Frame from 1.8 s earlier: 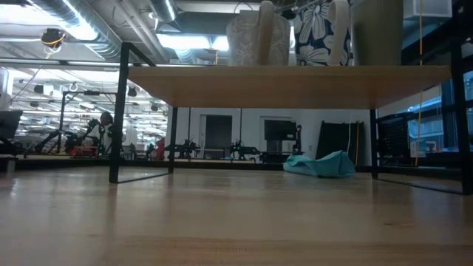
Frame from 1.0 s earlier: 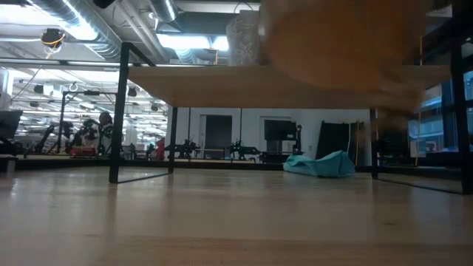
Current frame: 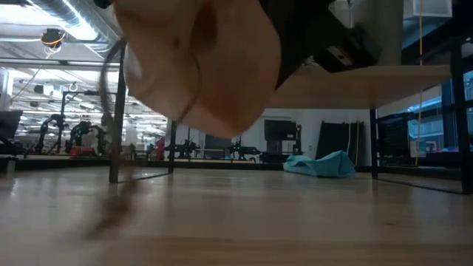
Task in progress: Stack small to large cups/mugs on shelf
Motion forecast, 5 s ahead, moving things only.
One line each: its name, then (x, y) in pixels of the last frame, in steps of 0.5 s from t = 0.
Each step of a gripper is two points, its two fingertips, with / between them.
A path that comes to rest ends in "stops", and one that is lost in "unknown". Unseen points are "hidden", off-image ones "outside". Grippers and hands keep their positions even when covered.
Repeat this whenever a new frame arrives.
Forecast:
wooden cup with cord: (201, 58) (154, 60) (117, 64) (83, 68) (77, 156) (77, 156) (77, 156) (77, 156) (77, 156) (89, 157) (83, 151)
left gripper: outside outside outside outside outside outside (27, 10)/(49, 9) (34, 47)/(38, 46) (56, 105)/(60, 105) (65, 137)/(105, 133) (51, 154)/(94, 146)
right gripper: (248, 70)/(256, 102) (227, 82)/(234, 114) (200, 85)/(208, 115) (171, 85)/(180, 114) (151, 95)/(186, 122) (139, 0)/(157, 28) outside outside outside outside outside

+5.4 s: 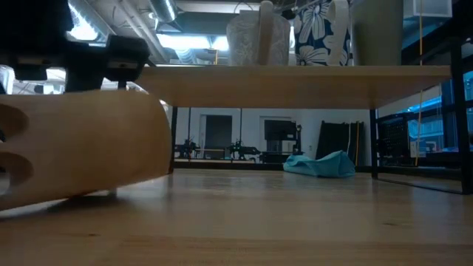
wooden cup with cord: (78, 146) (87, 150) (89, 118) (135, 41) (162, 24) (182, 24) (193, 38) (191, 49) (191, 51) (191, 52) (189, 47)
left gripper: (41, 168)/(85, 157) (36, 165)/(71, 154) (46, 142)/(75, 132) (107, 54)/(131, 50) (138, 37)/(157, 34) (157, 41)/(173, 38) (171, 57)/(185, 55) (166, 68)/(182, 65) (167, 69)/(182, 66) (166, 68)/(181, 66) (165, 62)/(181, 61)

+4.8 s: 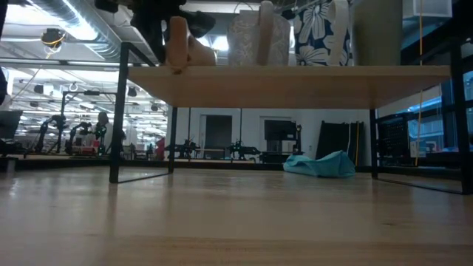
wooden cup with cord: (189, 51) (188, 42) (191, 39) (190, 39) (187, 44) (187, 47) stops
left gripper: (164, 66)/(180, 65) (167, 57)/(182, 55) (170, 54)/(185, 52) (168, 53)/(183, 51) (161, 53)/(181, 50) (160, 41)/(180, 39) (164, 17)/(179, 20) (166, 3)/(178, 9) outside outside (183, 30)/(189, 30)

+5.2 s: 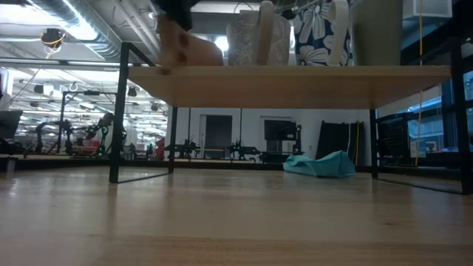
left gripper: (183, 30)/(189, 30) (167, 33)/(173, 32) (151, 36)/(157, 35) (145, 42)/(151, 40) (157, 41)/(163, 39) (164, 38)/(170, 36) (165, 37)/(171, 35) (163, 36)/(169, 34) outside outside outside

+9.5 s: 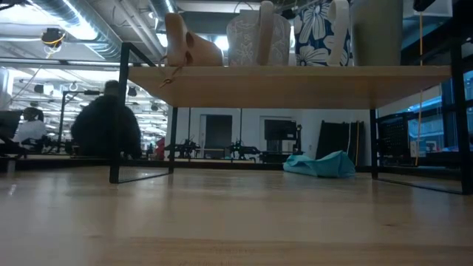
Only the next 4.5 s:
left gripper: outside outside outside outside outside outside (65, 1)/(70, 1) (78, 9)/(84, 7) (89, 30)/(95, 27) (92, 45)/(98, 43)
right gripper: (414, 9)/(419, 10) (414, 8)/(419, 10) (413, 10)/(418, 12) (409, 17)/(414, 20) (403, 30)/(408, 32) (401, 35)/(406, 38) stops

